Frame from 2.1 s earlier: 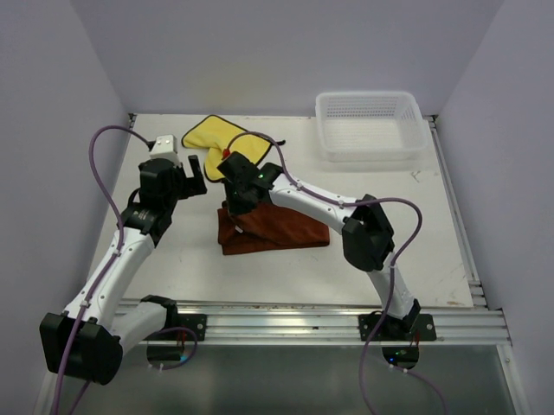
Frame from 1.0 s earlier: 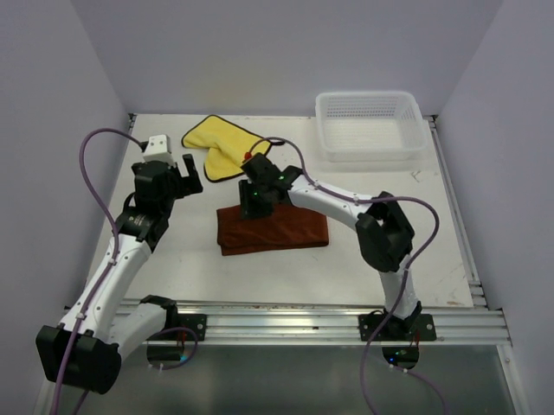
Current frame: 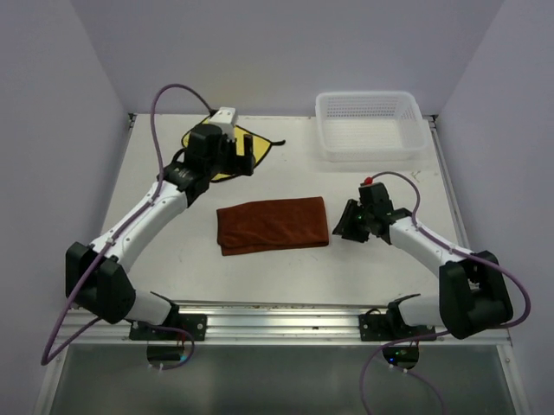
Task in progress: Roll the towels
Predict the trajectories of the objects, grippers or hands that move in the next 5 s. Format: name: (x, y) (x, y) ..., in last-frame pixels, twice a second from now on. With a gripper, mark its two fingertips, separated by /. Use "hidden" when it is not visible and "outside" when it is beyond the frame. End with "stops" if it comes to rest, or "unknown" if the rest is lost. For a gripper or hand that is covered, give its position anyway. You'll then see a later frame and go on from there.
robot's left gripper: (226, 156)/(255, 161) (285, 166)/(311, 176) (307, 174)/(330, 186) (313, 195)/(333, 205) (316, 200)/(331, 205) (317, 202)/(325, 204) (319, 199)/(320, 199) (321, 197)/(321, 197) (320, 192)/(320, 192) (318, 192)/(318, 192) (314, 193)/(314, 193)
robot's right gripper: (333, 232)/(341, 236) (324, 237)/(332, 241) (322, 240)/(324, 241) (323, 241)/(323, 241) (323, 241)/(323, 241) (324, 241)/(324, 241) (325, 242)/(325, 242) (334, 243)/(334, 243) (335, 238)/(335, 238) (330, 239)/(330, 239) (328, 241)/(328, 241)

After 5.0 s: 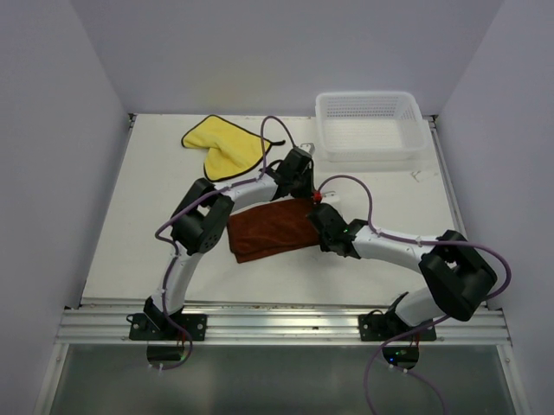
robot's left gripper: (314, 194)/(314, 194) (312, 192)/(312, 192) (312, 191)/(312, 191) (308, 185)/(308, 185) (305, 189)/(305, 189) (304, 190)/(304, 190) stops
robot's right gripper: (328, 241)/(328, 241) (324, 240)/(324, 240) (320, 238)/(322, 238) (320, 232)/(325, 231) (326, 213)/(331, 214) (316, 213)/(324, 215) (319, 221)/(327, 222) (317, 220)/(326, 222) (312, 213)/(326, 217) (319, 209)/(327, 213) (318, 215)/(323, 218)

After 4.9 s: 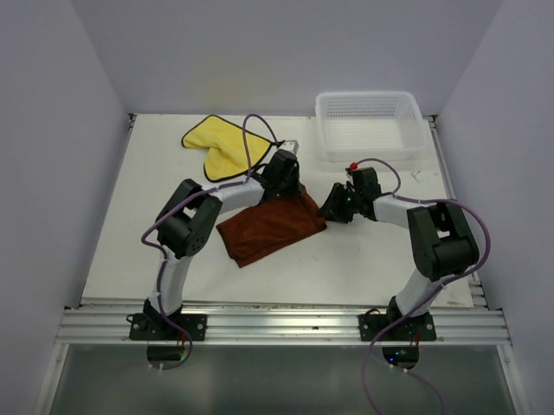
robot's left gripper: (300, 188)/(300, 188) (300, 188)/(300, 188) (298, 191)/(302, 191) (290, 187)/(301, 188) (296, 180)/(312, 180) (304, 192)/(319, 190) (304, 200)/(320, 197) (307, 198)/(318, 197) (309, 199)/(311, 199) stops
robot's right gripper: (317, 215)/(324, 218) (318, 217)/(321, 218) (320, 219)/(320, 219) (323, 220)/(323, 220) (322, 221)/(322, 221) (323, 221)/(323, 221) (323, 221)/(323, 221) (321, 222)/(322, 222) (320, 225)/(320, 225) (314, 230)/(314, 230) (309, 232)/(310, 232)

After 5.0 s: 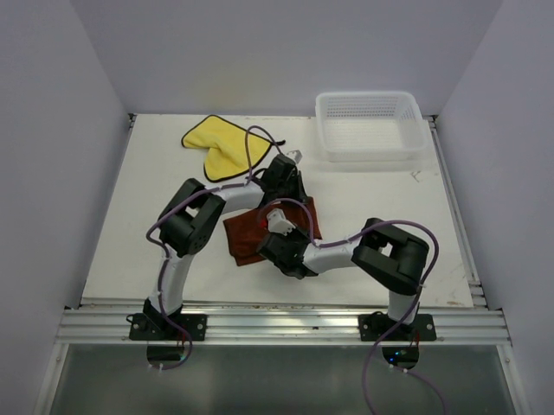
robot's left gripper: (308, 202)/(308, 202) (303, 202)/(303, 202) (298, 204)/(299, 204) (298, 203)/(298, 203) (297, 202)/(298, 202) (297, 202)/(297, 202) (296, 202)/(297, 202) (299, 194)/(301, 195) (298, 196)/(300, 196) (289, 200)/(298, 200) (290, 188)/(302, 186)
robot's right gripper: (309, 232)/(310, 232) (308, 232)/(309, 232) (305, 237)/(309, 233) (301, 231)/(311, 225) (318, 223)/(329, 223) (307, 232)/(317, 235) (312, 238)/(313, 239) (316, 236)/(316, 236) (318, 237)/(318, 237) stops

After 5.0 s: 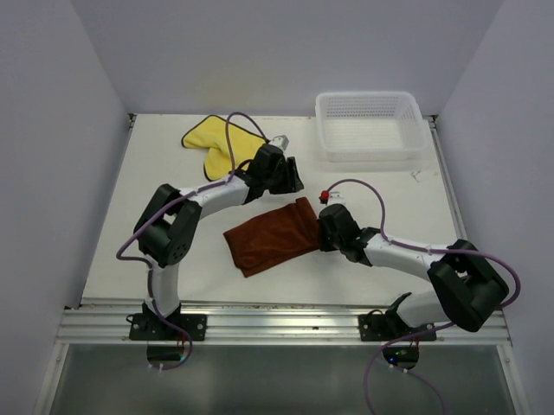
brown towel: (274, 237) (274, 237) (274, 237) (273, 237) (272, 238) (268, 242) (264, 245) (261, 246) stops
robot's left gripper: (290, 188)/(302, 186) (301, 192)/(313, 191) (298, 202)/(311, 201) (299, 201)/(308, 201) (303, 203)/(303, 203) (299, 204)/(299, 204) (295, 203)/(295, 203) (284, 206)/(284, 206) (279, 207)/(281, 206) (271, 200)/(279, 199) (285, 201)/(293, 201)
robot's right gripper: (320, 240)/(320, 240) (321, 239)/(321, 239) (321, 239)/(321, 239) (319, 240)/(320, 240) (318, 240)/(318, 240) (310, 245)/(311, 245) (304, 247)/(304, 246) (300, 248)/(300, 247) stops

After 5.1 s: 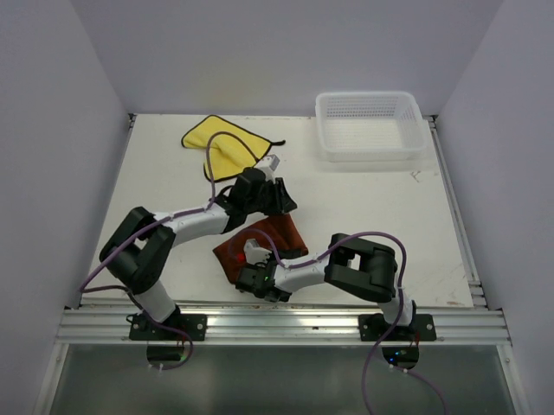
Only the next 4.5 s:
robot's left gripper: (289, 205)/(296, 205) (289, 221)/(294, 222) (286, 218)/(291, 218) (284, 217)/(290, 218) (283, 218)/(288, 218) (283, 217)/(288, 218) (282, 218)/(288, 218) (283, 207)/(289, 208) (282, 200)/(288, 199) (281, 204)/(286, 203)
robot's right gripper: (297, 250)/(297, 250) (297, 250)/(298, 250) (297, 254)/(301, 248) (299, 250)/(310, 244) (295, 235)/(307, 234) (291, 245)/(302, 244) (296, 244)/(298, 243) (296, 245)/(296, 245) (298, 247)/(299, 246) (289, 251)/(290, 251)

